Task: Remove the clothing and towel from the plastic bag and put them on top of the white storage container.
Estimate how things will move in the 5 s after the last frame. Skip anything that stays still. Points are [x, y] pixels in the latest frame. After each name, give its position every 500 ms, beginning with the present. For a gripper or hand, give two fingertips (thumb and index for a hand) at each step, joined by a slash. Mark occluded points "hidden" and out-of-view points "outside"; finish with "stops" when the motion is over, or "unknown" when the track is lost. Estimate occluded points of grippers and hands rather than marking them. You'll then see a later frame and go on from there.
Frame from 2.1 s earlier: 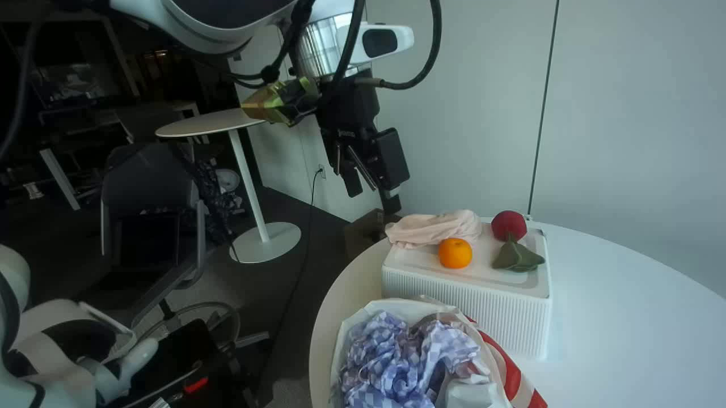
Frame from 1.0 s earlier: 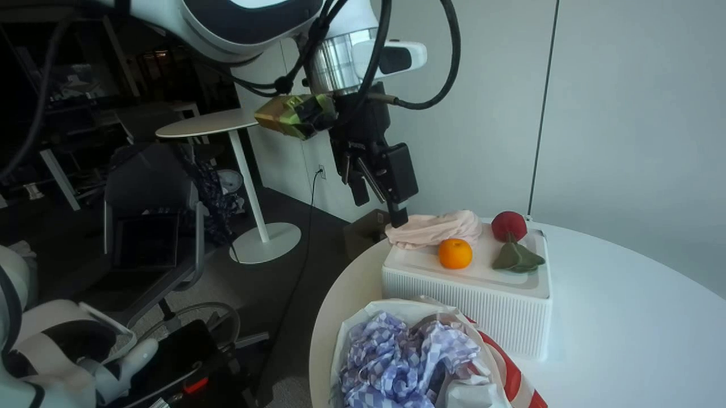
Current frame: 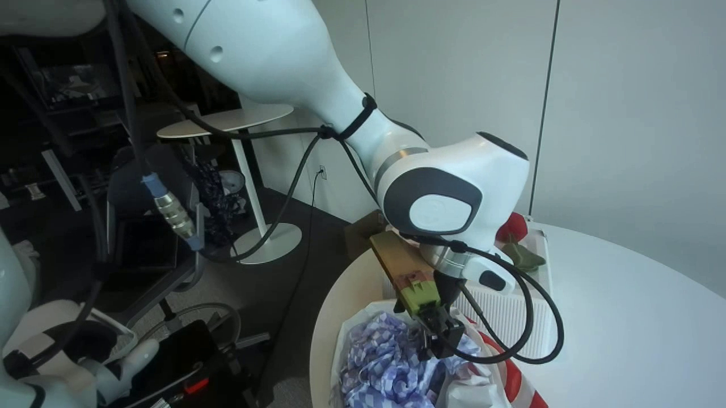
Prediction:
purple checkered garment: [403, 365] [403, 365] [403, 366] [401, 367] [401, 368] [408, 369] [425, 346] [425, 272] [442, 214] [459, 157] [468, 175]
human hand: outside outside outside outside outside outside outside outside outside [100, 118]/[116, 116] [85, 150]/[100, 150]
gripper: [429, 357]/[404, 315] [415, 386]/[399, 340] [419, 386]/[411, 356] [407, 364]/[406, 361] [406, 357]/[406, 355] [414, 352]/[414, 350] [430, 308]/[430, 306] [413, 105]/[414, 105] outside outside [474, 59]/[473, 60]

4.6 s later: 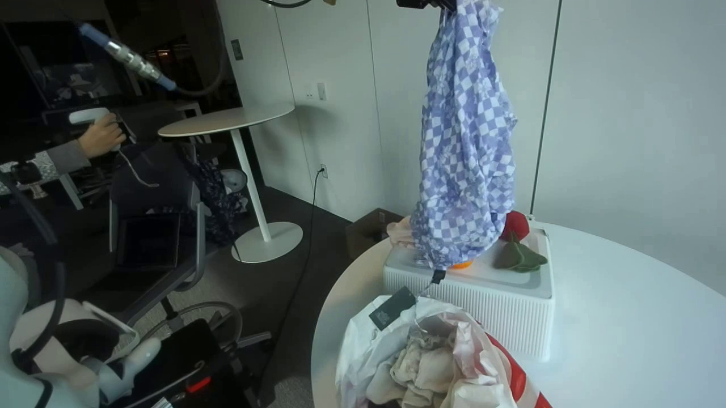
purple checkered garment: [463, 145] [469, 182] [475, 219] [476, 238] stops
human hand: [100, 118]/[116, 116] [82, 158]/[97, 159] [64, 198]/[77, 203] outside outside outside outside outside outside outside outside
gripper: [463, 5]/[463, 7] [476, 75]/[475, 76] [478, 144]/[477, 145] [473, 214]/[471, 214] [474, 201]/[458, 200] [485, 163]/[447, 161] [478, 238]/[443, 218] [443, 321]/[419, 285] [446, 376]/[433, 329] [454, 395]/[446, 347] [462, 404]/[457, 367]

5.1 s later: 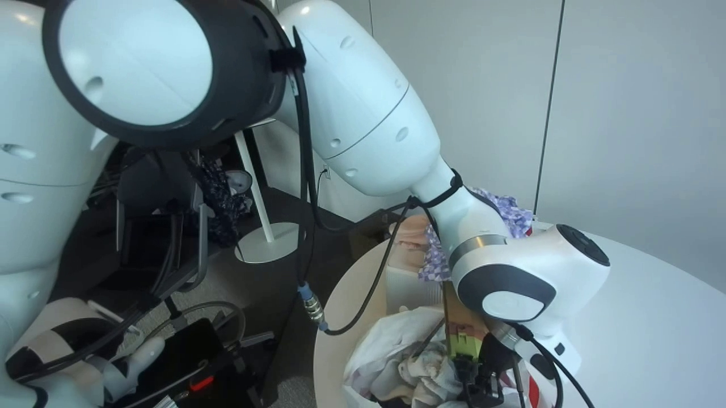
white towel: [420, 375] [426, 375] [426, 366] [444, 322] [470, 264] [489, 210] [508, 156] [512, 175] [511, 221] stops
gripper: [463, 401]/[460, 371] [447, 379]/[446, 371] [426, 355]/[424, 347] [440, 289]/[438, 283] [446, 137]/[445, 137] [453, 10]/[450, 15] [497, 63]/[493, 67] [505, 163]/[500, 163] [485, 214]/[480, 213] [487, 171]/[464, 172] [487, 104]/[455, 112]

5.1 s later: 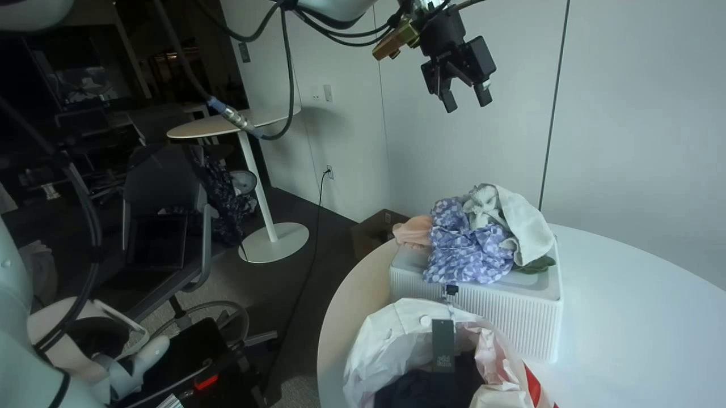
dark teal garment: [427, 391] [427, 391] [427, 391] [427, 391] [427, 391] [428, 392] [430, 392] [431, 392] [432, 388] [433, 381] [434, 375]
gripper: [485, 104]/[454, 111] [472, 185]/[442, 177] [468, 294]/[441, 264] [462, 364]/[445, 324] [452, 400]/[443, 355] outside/[455, 379] outside/[467, 389] [470, 407]/[469, 401] outside/[477, 402] [472, 393]/[470, 387] [444, 348]/[441, 342]

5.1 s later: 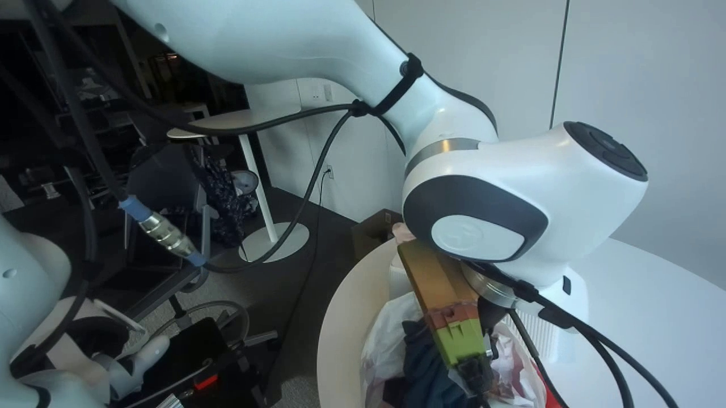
purple checkered garment: hidden [472, 241] [472, 241] [472, 243] [472, 246] [472, 249] [473, 251] stops
dark teal garment: [434, 374] [443, 353] [444, 290] [448, 225] [457, 172] [467, 119] [470, 140] [470, 175] [470, 206] [471, 217] [468, 212]
human hand: outside outside outside outside outside [96, 128]/[113, 124] [73, 155]/[89, 151] [57, 172]/[73, 170] outside outside outside
gripper: [440, 343]/[437, 336] [439, 308]/[435, 302] [449, 195]/[444, 191] [441, 26]/[438, 28] outside outside [480, 58]/[477, 60] [482, 120]/[478, 122] [481, 198]/[477, 198] [484, 229]/[480, 229] [472, 214]/[450, 213]

